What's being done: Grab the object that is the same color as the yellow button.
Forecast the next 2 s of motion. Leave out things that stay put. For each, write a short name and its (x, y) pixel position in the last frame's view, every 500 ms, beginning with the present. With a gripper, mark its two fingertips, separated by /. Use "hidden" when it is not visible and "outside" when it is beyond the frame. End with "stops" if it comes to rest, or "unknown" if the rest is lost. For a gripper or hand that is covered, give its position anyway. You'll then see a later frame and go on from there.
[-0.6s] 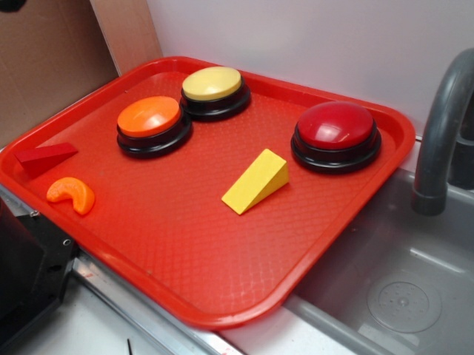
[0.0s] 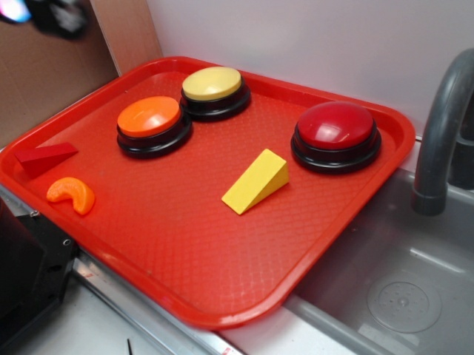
yellow wedge block: (256, 181) (256, 181) (256, 181) (256, 181) (240, 169)
robot's right gripper: (31, 27)/(72, 40) (163, 91)/(214, 112) (220, 138)/(264, 162) (250, 168)/(291, 195) (258, 175)/(288, 196)

